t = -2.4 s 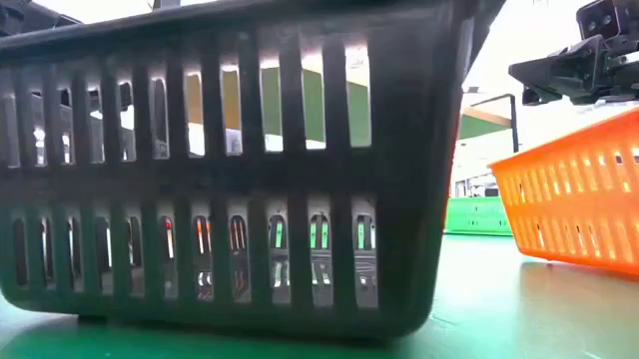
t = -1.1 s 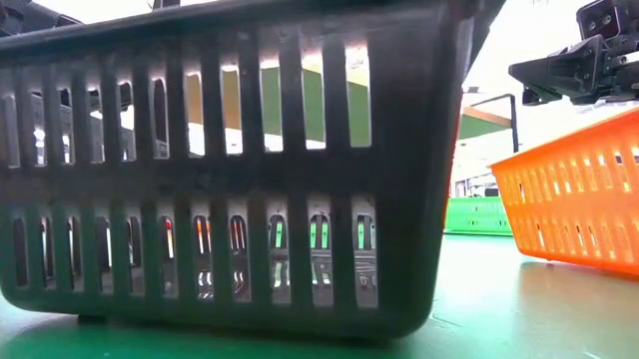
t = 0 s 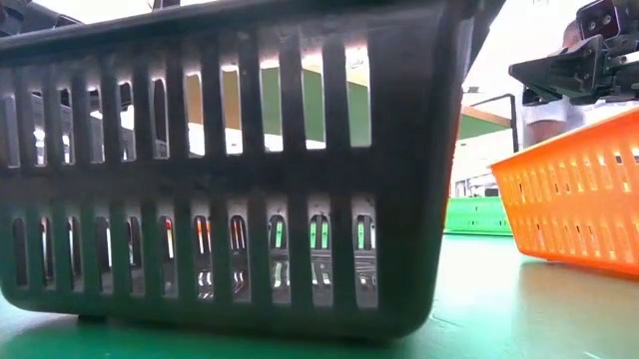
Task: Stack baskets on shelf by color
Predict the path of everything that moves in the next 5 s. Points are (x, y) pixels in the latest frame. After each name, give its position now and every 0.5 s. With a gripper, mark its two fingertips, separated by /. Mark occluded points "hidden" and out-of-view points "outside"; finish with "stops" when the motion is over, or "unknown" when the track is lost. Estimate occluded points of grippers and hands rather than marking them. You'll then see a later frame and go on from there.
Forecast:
robot's left gripper: (164, 90)/(161, 90) (164, 90)/(161, 90) (164, 90)/(161, 90) (164, 89)/(161, 89) (164, 89)/(161, 88) (165, 78)/(162, 77) (163, 8)/(162, 6) outside outside outside (214, 27)/(214, 25)
robot's right gripper: (511, 73)/(511, 73) (511, 71)/(511, 71) (498, 71)/(498, 71) (493, 7)/(493, 7) outside outside outside outside outside outside outside

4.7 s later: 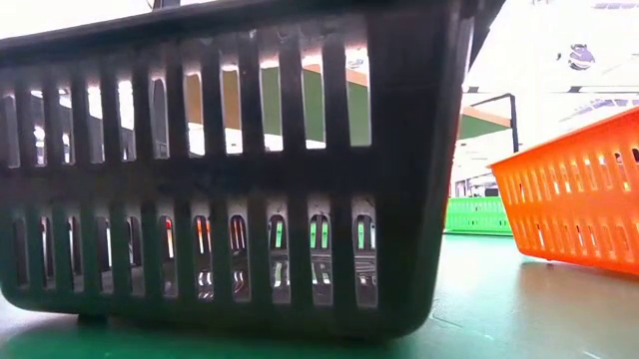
red-orange slotted basket: (195, 165) (195, 165) (195, 165) (195, 165) (195, 165) (195, 165) (195, 165) (205, 85) (228, 20) (240, 22) (240, 22)
robot's left gripper: outside (203, 69)/(204, 65) (191, 133)/(190, 128) (205, 164)/(193, 164) (207, 185)/(196, 189) (212, 199)/(206, 202) (217, 174)/(217, 175) (228, 77)/(228, 77) outside outside outside

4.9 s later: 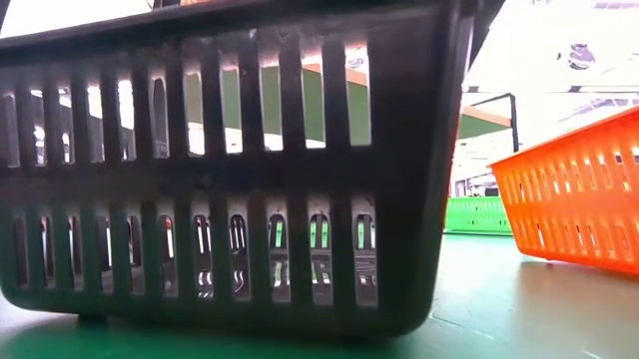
robot's right gripper: outside outside outside outside outside outside/(590, 14) outside outside outside outside outside

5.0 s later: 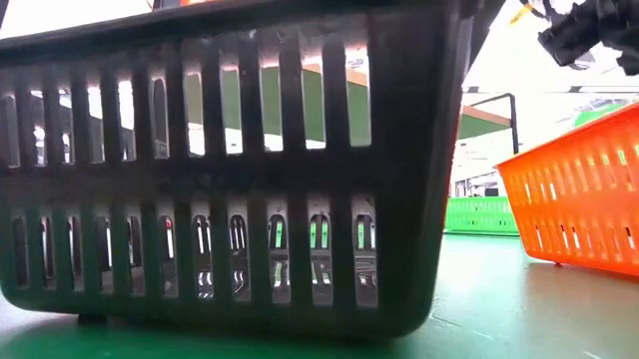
green slotted basket: (614, 142) (564, 47) hidden hidden hidden (371, 60) stops
robot's right gripper: outside outside outside outside outside (383, 43)/(384, 44) (389, 62)/(391, 64) (385, 52)/(399, 63) outside outside/(391, 4) (405, 48)/(389, 54)

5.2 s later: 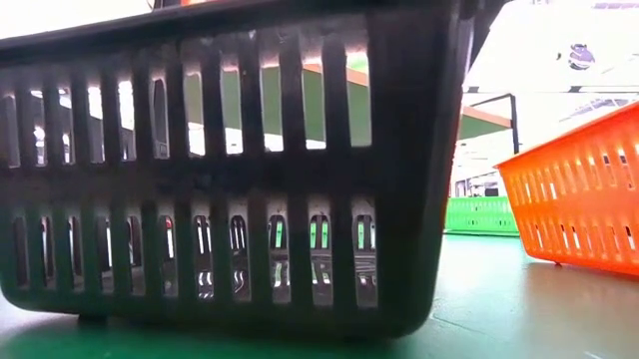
black slotted basket: (230, 165) (230, 165) (230, 165) (230, 165) (230, 165) (230, 165) (230, 165) (230, 165) (230, 165) (230, 165) (248, 155)
robot's left gripper: outside outside outside outside outside outside outside outside outside (245, 30)/outside (173, 166)/(123, 144)
robot's right gripper: (397, 51)/(392, 53) (392, 22)/(389, 24) (381, 34)/(378, 35) (376, 36)/(373, 36) (380, 36)/(371, 38) (379, 44)/(368, 45) (390, 13)/(379, 17) outside outside outside outside

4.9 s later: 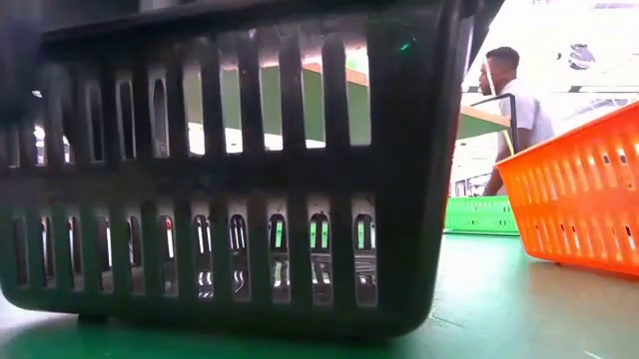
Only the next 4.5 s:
black slotted basket: (230, 165) (322, 117) (414, 70) (487, 31) (487, 27) (498, 19) (498, 17) (496, 17) (481, 7) (467, 2)
robot's left gripper: (170, 147)/(107, 111) outside outside outside outside outside outside outside (395, 23)/(420, 4) (386, 60)/(411, 41)

